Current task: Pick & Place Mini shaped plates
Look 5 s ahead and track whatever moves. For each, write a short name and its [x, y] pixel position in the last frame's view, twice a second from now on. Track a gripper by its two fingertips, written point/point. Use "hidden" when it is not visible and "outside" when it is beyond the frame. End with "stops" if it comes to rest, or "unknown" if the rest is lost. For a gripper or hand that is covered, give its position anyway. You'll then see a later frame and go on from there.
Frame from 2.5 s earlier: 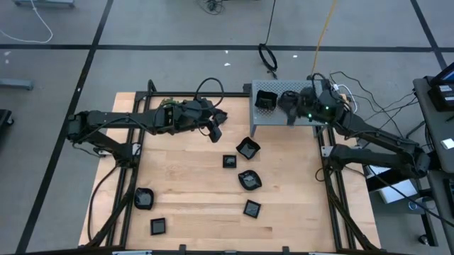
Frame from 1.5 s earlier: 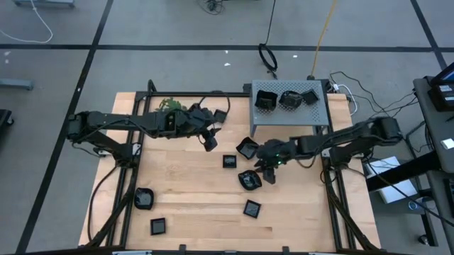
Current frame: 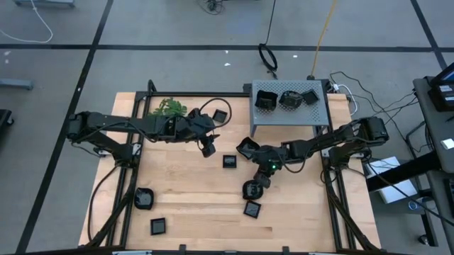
black leaf-shaped mini plate: [253, 190] [253, 190] [252, 190] [251, 190] [252, 146] [281, 106] [293, 93] [295, 89] [299, 84] [300, 75] [301, 77]
black leaf-shaped mini plate: [291, 100] [291, 100] [291, 100] [291, 100] [291, 100] [291, 100] [293, 99] [295, 95] [293, 89] stops
robot's left gripper: [216, 127]/[219, 134] [216, 127]/[219, 134] [216, 127]/[219, 135] [216, 127]/[219, 135] [216, 127]/[219, 134] [219, 120]/[223, 127] [222, 108]/[227, 114] stops
robot's right gripper: [253, 178]/[253, 178] [253, 182]/[253, 177] [253, 187]/[253, 183] [252, 184]/[252, 184] [258, 138]/[258, 138] [295, 101]/[295, 101] [303, 91]/[303, 91] [305, 90]/[305, 90] [308, 81]/[308, 81] [308, 79]/[308, 79] [313, 83]/[313, 83]

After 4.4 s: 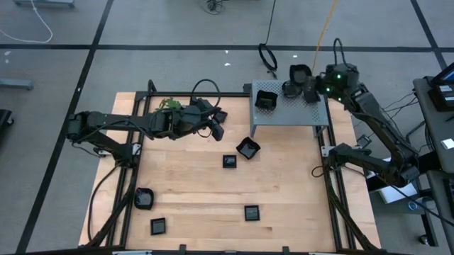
black leaf-shaped mini plate: [300, 75] [301, 77] [299, 79] [290, 81] [295, 81] [294, 83] [291, 86] stops
robot's left gripper: [222, 108]/[227, 114] [222, 108]/[227, 114] [222, 109]/[227, 114] [223, 113]/[228, 119] [223, 114]/[228, 120] [222, 116]/[226, 122] [222, 116]/[226, 122] [223, 118]/[227, 125] [223, 121]/[227, 128] [223, 121]/[227, 127] [221, 117]/[226, 123]
robot's right gripper: [309, 78]/[309, 78] [312, 82]/[312, 82] [306, 87]/[306, 87] [298, 84]/[298, 84] [300, 89]/[300, 89] [301, 89]/[301, 89] [300, 88]/[302, 90] [290, 87]/[292, 90] [291, 89]/[294, 91] [292, 89]/[296, 86] [292, 96]/[294, 92]

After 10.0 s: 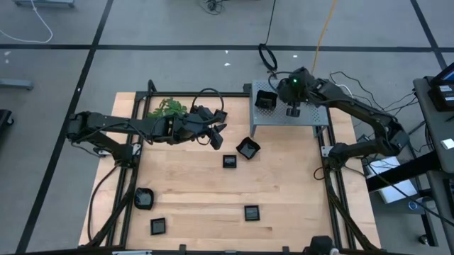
black leaf-shaped mini plate: [288, 90] [288, 91] [289, 93] [292, 99] stops
black leaf-shaped mini plate: [289, 94] [289, 94] [290, 95] [292, 101] stops
black flared mini bowl: [248, 148] [248, 148] [248, 148] [248, 148] [248, 148] [248, 148] [248, 148] [248, 148] [248, 147] [249, 147] [266, 103]
robot's left gripper: [222, 118]/[226, 124] [222, 118]/[226, 124] [222, 118]/[226, 124] [222, 119]/[226, 124] [222, 120]/[227, 126] [222, 120]/[227, 126] [223, 128]/[227, 134] [215, 133]/[218, 139] [213, 138]/[216, 144] [213, 133]/[216, 140] [213, 125]/[216, 131]
robot's right gripper: [285, 97]/[286, 91] [284, 96]/[285, 91] [285, 94]/[285, 94] [288, 104]/[288, 104] [286, 112]/[286, 109] [280, 125]/[282, 119] [265, 157]/[264, 150] [254, 160]/[252, 155] [252, 157]/[250, 154] [247, 156]/[247, 156] [262, 111]/[262, 111]

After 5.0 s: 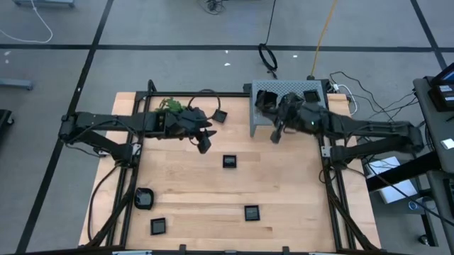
black flared mini bowl: [266, 103] [269, 91] [270, 94] [268, 98] stops
black square mini plate: [229, 161] [229, 161] [229, 161] [229, 161] [229, 161] [229, 161] [229, 161] [230, 160] [235, 156] [260, 126] [296, 100]
robot's left gripper: [213, 125]/[216, 131] [215, 113]/[220, 119] [215, 110]/[220, 116] [215, 110]/[220, 116] [216, 111]/[220, 117] [220, 124]/[223, 130] [221, 131]/[223, 138] [221, 131]/[223, 138] [221, 128]/[223, 135] [220, 119]/[223, 125] [220, 105]/[224, 110]
robot's right gripper: [262, 111]/[262, 111] [265, 98]/[265, 98] [267, 100]/[267, 100] [266, 103]/[268, 98] [254, 134]/[255, 128] [240, 160]/[240, 154] [226, 170]/[225, 165] [227, 169]/[227, 164] [233, 163]/[233, 163] [255, 127]/[255, 127] [306, 95]/[306, 95]

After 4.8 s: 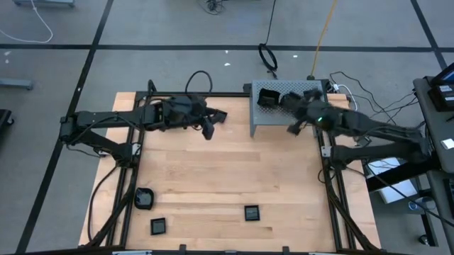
black square mini plate: [290, 102] [304, 97] [310, 95] stops
robot's left gripper: [218, 111]/[222, 117] [221, 101]/[225, 106] [221, 101]/[226, 106] [221, 101]/[226, 106] [221, 101]/[226, 106] [221, 101]/[226, 106] [222, 101]/[226, 106] [221, 109]/[224, 114] [219, 124]/[222, 130] [219, 125]/[221, 131] [215, 129]/[217, 134]
robot's right gripper: [289, 104]/[289, 104] [312, 90]/[312, 90] [310, 88]/[310, 88] [307, 91]/[307, 91] [307, 92]/[307, 92] [307, 93]/[309, 93] [293, 101]/[297, 98] [272, 152]/[273, 149] [256, 192]/[255, 188] [252, 206]/[250, 200] [251, 213]/[249, 208]

